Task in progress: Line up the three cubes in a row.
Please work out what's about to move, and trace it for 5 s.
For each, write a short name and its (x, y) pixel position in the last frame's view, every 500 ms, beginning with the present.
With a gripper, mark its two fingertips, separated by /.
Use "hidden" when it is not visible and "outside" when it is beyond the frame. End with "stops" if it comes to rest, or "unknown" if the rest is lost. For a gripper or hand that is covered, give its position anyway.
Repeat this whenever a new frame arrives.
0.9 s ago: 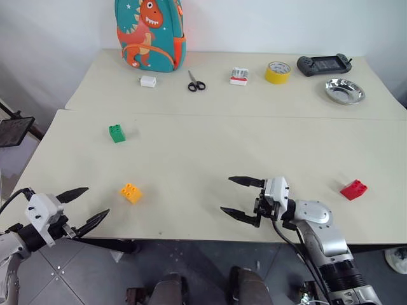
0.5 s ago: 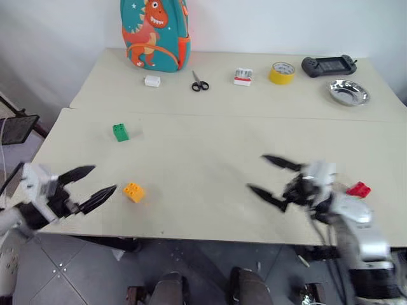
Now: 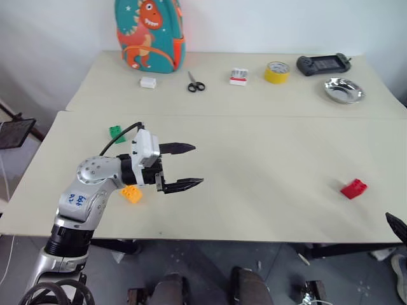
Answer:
red toy block: (354, 189) (357, 190) (307, 184) (257, 178) (234, 176) (233, 176) (237, 176) stops
green toy block: (117, 134) (120, 133) (118, 133) (116, 133) (110, 135) (107, 137) (114, 134) (112, 134) (112, 134) (134, 143) (171, 162)
yellow toy block: (132, 194) (134, 193) (133, 193) (132, 193) (126, 197) (124, 198) (129, 194) (128, 195) (128, 194) (130, 194) (131, 193)
left gripper: (196, 147)/(204, 179) (201, 159)/(206, 190) (184, 161)/(192, 190) (168, 163)/(177, 189) (120, 159)/(137, 182) (65, 183)/(88, 196) (61, 160)/(90, 160) (91, 135)/(119, 132) (104, 133)/(120, 131) (130, 138)/(139, 141) (171, 150)/(174, 164)
right gripper: (406, 194)/(386, 212) (364, 177)/(341, 193) (306, 175)/(292, 189) (248, 172)/(243, 185) (230, 157)/(229, 180) (248, 158)/(244, 188) (265, 156)/(253, 185) (261, 152)/(248, 182) (259, 152)/(246, 182) (266, 155)/(253, 184) (278, 158)/(263, 188)

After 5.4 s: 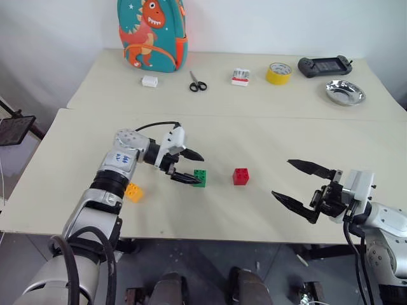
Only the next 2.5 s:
green toy block: (200, 178) (197, 179) (197, 179) (196, 179) (193, 179) (191, 180)
yellow toy block: (133, 192) (130, 193) (130, 193) (129, 195) (154, 184) (171, 177)
left gripper: (204, 160)/(203, 182) (156, 173)/(161, 197) (103, 195)/(121, 214) (117, 191)/(132, 203) (151, 178)/(158, 190) (170, 168)/(174, 184)
right gripper: (287, 161)/(272, 191) (263, 165)/(254, 200) (237, 172)/(236, 211) (237, 175)/(235, 212) (251, 176)/(245, 211) (260, 177)/(252, 210)

